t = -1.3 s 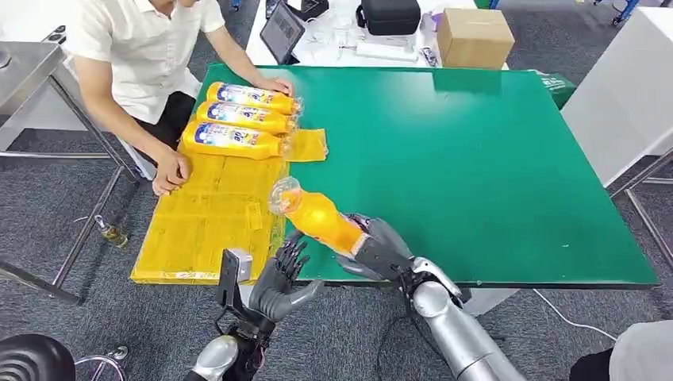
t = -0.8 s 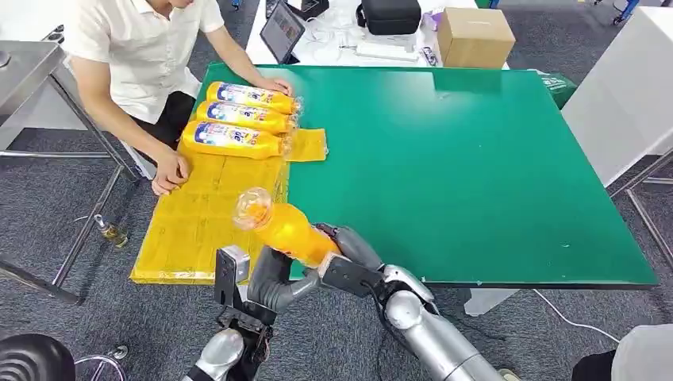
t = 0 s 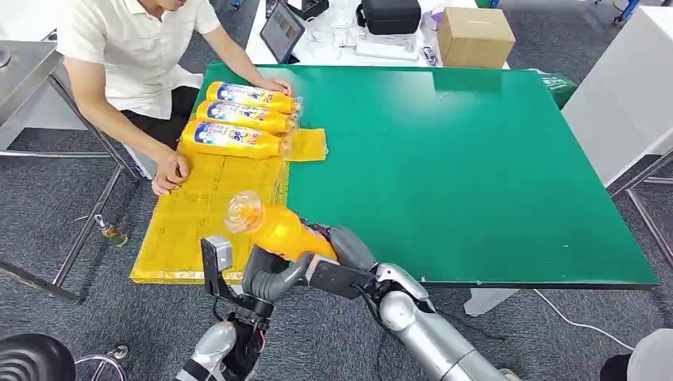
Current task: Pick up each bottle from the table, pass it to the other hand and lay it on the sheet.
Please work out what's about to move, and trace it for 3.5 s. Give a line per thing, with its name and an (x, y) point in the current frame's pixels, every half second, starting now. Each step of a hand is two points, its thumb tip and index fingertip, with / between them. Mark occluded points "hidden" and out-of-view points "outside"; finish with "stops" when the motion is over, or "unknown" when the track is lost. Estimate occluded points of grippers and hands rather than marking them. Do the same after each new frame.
orange juice bottle: (286, 234) (288, 231) (277, 229) (241, 216) (230, 202) (224, 202) (230, 209) (233, 214)
left robot hand: (310, 256)/(277, 223) (312, 252)/(274, 219) (298, 241)/(256, 215) (262, 227)/(222, 205) (239, 217)/(235, 183) (239, 214)/(243, 181) (246, 218)/(251, 181) (250, 220)/(257, 181)
right robot hand: (300, 267)/(300, 221) (297, 272)/(312, 213) (295, 281)/(317, 206) (320, 264)/(362, 189) (345, 239)/(408, 169) (339, 238)/(398, 166) stops

